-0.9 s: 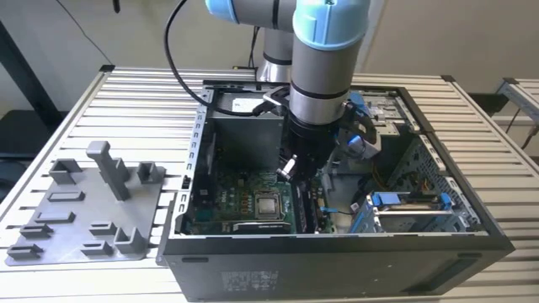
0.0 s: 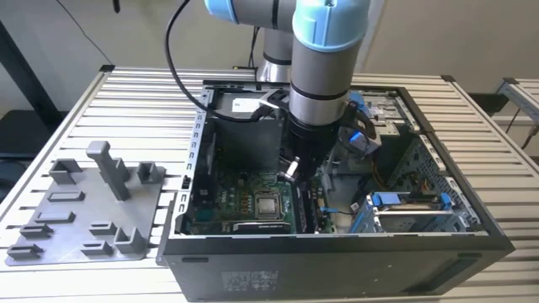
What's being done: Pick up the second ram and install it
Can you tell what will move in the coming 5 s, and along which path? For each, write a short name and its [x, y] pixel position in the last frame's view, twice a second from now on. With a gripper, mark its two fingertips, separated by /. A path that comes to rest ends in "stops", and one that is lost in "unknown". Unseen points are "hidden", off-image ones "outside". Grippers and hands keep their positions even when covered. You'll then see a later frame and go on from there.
gripper: [306, 186]/[306, 187] [306, 186]/[306, 186] [306, 186]/[306, 186] [305, 186]/[305, 187] [306, 187]/[306, 187] [306, 189]/[306, 189] [306, 191]/[306, 191] [306, 192]/[306, 192] [307, 192]/[306, 193] [306, 195]/[306, 195] [305, 197]/[305, 198]

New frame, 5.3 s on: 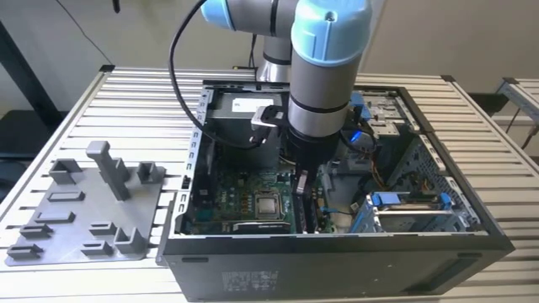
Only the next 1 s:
gripper: [306, 195]/[306, 195] [307, 188]/[307, 188] [309, 181]/[309, 182]

